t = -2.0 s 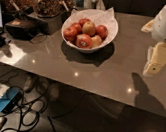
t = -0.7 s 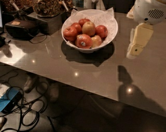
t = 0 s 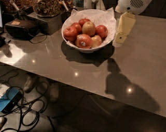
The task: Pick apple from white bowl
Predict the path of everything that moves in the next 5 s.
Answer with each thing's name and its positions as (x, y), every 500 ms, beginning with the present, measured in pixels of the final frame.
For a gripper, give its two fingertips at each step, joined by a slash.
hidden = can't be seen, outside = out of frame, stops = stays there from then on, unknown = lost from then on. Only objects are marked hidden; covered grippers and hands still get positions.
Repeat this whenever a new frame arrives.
robot gripper: (116, 46)/(116, 10) (115, 44)/(117, 9) (114, 42)/(116, 7) (113, 40)/(115, 5) (112, 39)/(115, 5) (107, 31)/(113, 3) (103, 26)/(111, 1) (99, 24)/(107, 1) (93, 23)/(100, 2) (91, 24)/(97, 3) (90, 25)/(95, 4)

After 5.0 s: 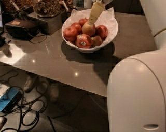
robot gripper: (90, 25)/(95, 4) (90, 26)/(95, 5) (89, 27)/(94, 7) (88, 28)/(93, 9) (88, 29)/(93, 10) (89, 30)/(93, 12) (89, 32)/(93, 14) (88, 33)/(92, 20) (87, 34)/(91, 23) stops

